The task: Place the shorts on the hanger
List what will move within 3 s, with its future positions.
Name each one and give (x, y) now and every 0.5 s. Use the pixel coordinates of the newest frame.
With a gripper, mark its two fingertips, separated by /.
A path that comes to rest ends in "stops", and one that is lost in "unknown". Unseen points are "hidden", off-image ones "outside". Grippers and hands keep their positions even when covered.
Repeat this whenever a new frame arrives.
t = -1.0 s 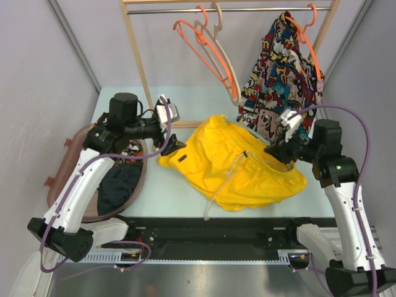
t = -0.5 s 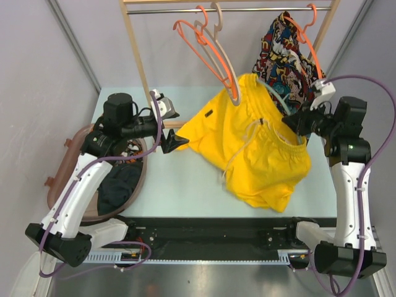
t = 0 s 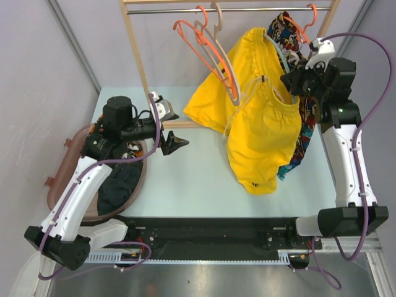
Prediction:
yellow shorts: (252, 108) (256, 86) (256, 82) (261, 88) (265, 94) stops
pale blue-green hanger: (282, 66) (282, 39) (281, 35) (282, 38) stops
robot's left gripper: (180, 118)/(189, 141) (178, 124)/(187, 147) (177, 126)/(186, 149) (165, 124)/(178, 140) (145, 115)/(163, 124) (129, 133)/(150, 139) (123, 138)/(146, 144)
robot's right gripper: (283, 76)/(284, 76) (282, 48)/(283, 48) (279, 45)/(281, 45) (280, 40)/(295, 39) (283, 60)/(312, 49) (264, 133)/(285, 122) (263, 153)/(282, 143)

